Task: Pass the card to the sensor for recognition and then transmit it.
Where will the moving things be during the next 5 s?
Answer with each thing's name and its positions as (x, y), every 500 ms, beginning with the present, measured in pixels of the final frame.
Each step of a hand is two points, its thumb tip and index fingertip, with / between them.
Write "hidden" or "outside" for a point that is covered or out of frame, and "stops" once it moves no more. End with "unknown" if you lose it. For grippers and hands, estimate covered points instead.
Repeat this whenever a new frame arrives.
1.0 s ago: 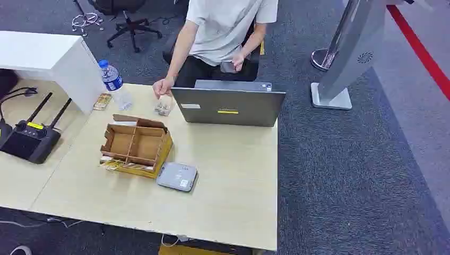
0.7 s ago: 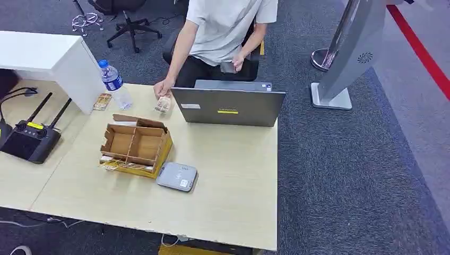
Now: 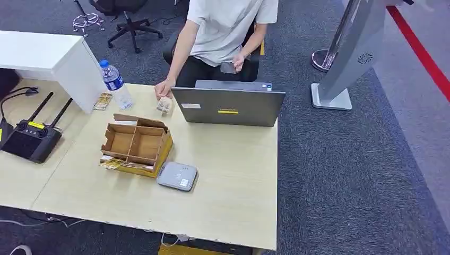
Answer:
small printed card: (165, 104) (164, 99) (126, 61) (121, 66) (116, 70) (120, 71) (137, 64) (155, 88) (180, 153) (191, 174) (190, 176)
five-fingered robot hand: outside (27, 113)/(1, 106) (97, 84)/(84, 37) (106, 82)/(95, 34) (115, 81)/(107, 31) (125, 77)/(119, 35) (134, 71)/(133, 52) (149, 95)/(151, 87) (174, 159)/(179, 152) (188, 178)/(193, 169) (188, 178)/(193, 169)
human hand on the left: (164, 94)/(158, 99) (162, 90)/(157, 94) (126, 56)/(121, 58) (120, 59)/(115, 60) (114, 61)/(109, 61) (115, 60)/(109, 59) (125, 52)/(119, 51) (161, 72)/(156, 75) (172, 85)/(166, 87) (172, 87)/(166, 90) (175, 89)/(169, 93)
human hand on the right: (234, 65)/(230, 70) (235, 65)/(231, 71) (232, 65)/(229, 71) (230, 67)/(227, 72) (229, 69)/(225, 74) (226, 70)/(222, 75) (220, 69)/(217, 76) (218, 69)/(216, 75) (218, 68)/(215, 75) (218, 67)/(214, 74) (224, 66)/(220, 72)

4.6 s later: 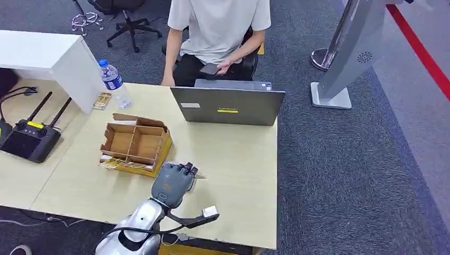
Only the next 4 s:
small printed card: (193, 175) (189, 176) (186, 176) (172, 169) (165, 130) (162, 106) (159, 88) (157, 70) (174, 69)
five-fingered robot hand: (190, 179)/(195, 170) (187, 178)/(192, 169) (184, 177)/(188, 167) (168, 173)/(172, 163) (160, 140)/(161, 129) (149, 111)/(146, 88) (137, 84)/(129, 46) (124, 58)/(112, 4) (117, 183)/(143, 149)
human hand on the left: (172, 87)/(166, 91) (175, 89)/(170, 94) (178, 92)/(174, 97) (174, 86)/(170, 91) (157, 77)/(161, 87) (153, 72)/(158, 84) (153, 69)/(156, 80) (153, 66)/(154, 76) (163, 77)/(173, 84)
human hand on the right: (218, 67)/(214, 73) (225, 66)/(221, 72) (233, 64)/(229, 70) (233, 64)/(229, 69) (232, 63)/(228, 70) (232, 63)/(228, 69) stops

